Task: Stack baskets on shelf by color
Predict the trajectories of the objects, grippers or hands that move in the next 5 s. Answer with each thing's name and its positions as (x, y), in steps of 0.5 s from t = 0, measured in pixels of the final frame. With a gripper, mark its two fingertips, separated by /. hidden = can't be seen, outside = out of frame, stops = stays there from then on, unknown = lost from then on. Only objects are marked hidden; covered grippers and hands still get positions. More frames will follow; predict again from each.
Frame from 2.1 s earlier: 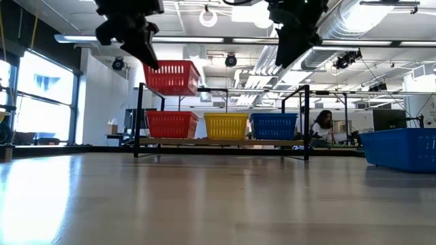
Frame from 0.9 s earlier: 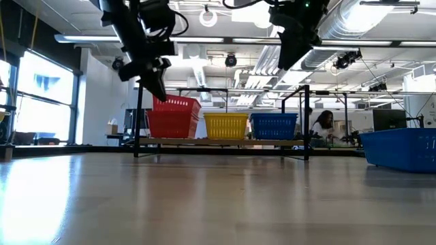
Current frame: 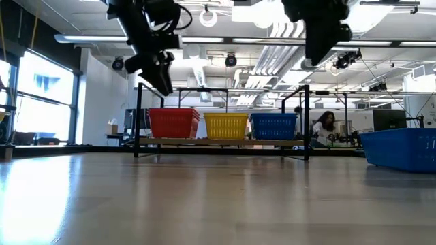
blue plastic basket: (410, 150) (410, 150) (410, 150) (409, 148) (404, 139) (399, 130) (364, 107) (306, 80) (283, 84) (275, 92) (275, 101)
robot's left gripper: (170, 87)/(166, 89) (179, 63)/(176, 65) (180, 61)/(178, 62) (179, 61)/(177, 63) stops
robot's right gripper: (308, 59)/(313, 64) (373, 70)/(374, 75) outside/(432, 107) outside outside outside (378, 90)/(378, 90) (285, 52)/(285, 52) (265, 65)/(265, 65) (273, 98)/(273, 98) (275, 104)/(275, 104)

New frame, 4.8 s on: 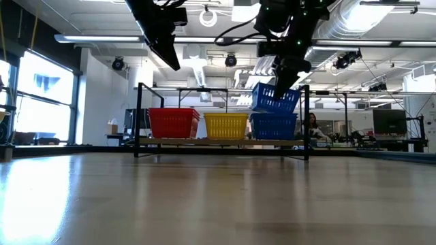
blue plastic basket: (276, 99) (275, 108) (275, 116) (274, 121) stops
robot's left gripper: (176, 63)/(178, 62) (176, 63)/(178, 62) (176, 63)/(178, 62) (176, 63)/(178, 62) (175, 63)/(176, 62) (148, 62)/(147, 56) (116, 37)/(108, 23) outside outside outside outside
robot's right gripper: (275, 101)/(275, 101) (276, 113)/(276, 113) (276, 113)/(276, 113) (275, 105)/(275, 104) (271, 102)/(271, 102) (265, 98)/(266, 99) (267, 95)/(268, 97) (272, 85)/(274, 88) (285, 72)/(287, 77) (288, 70)/(290, 75) (291, 73)/(293, 77)

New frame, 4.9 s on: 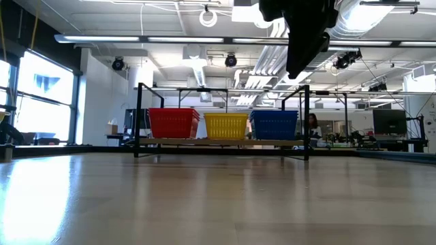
yellow plastic basket: hidden hidden hidden (42, 83) (163, 64) (197, 71) (213, 75) (221, 85) (222, 99) (223, 106) (225, 120)
robot's left gripper: outside outside outside outside (158, 40)/(158, 40) (197, 57)/(197, 57) (222, 53)/(222, 53) (222, 78)/(222, 78) (223, 94)/(223, 94) (221, 94)/(221, 95) (225, 90)/(227, 90)
robot's right gripper: (291, 72)/(293, 76) (294, 74)/(296, 78) (294, 78)/(296, 80) (286, 62)/(291, 65) (285, 69)/(290, 71) (287, 76)/(293, 76) (289, 78)/(295, 78) stops

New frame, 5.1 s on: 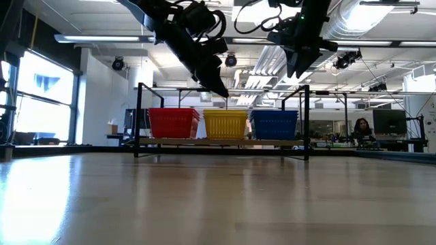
robot's left gripper: (225, 89)/(227, 90) (219, 42)/(222, 38) outside outside (97, 31)/(87, 20) (104, 51)/(98, 45) (106, 53)/(101, 47) stops
robot's right gripper: (289, 78)/(295, 79) (287, 78)/(293, 79) (259, 56)/(265, 60) (231, 18)/(236, 25) outside/(242, 4) outside outside/(328, 2) (345, 31)/(341, 39) (347, 54)/(342, 62) stops

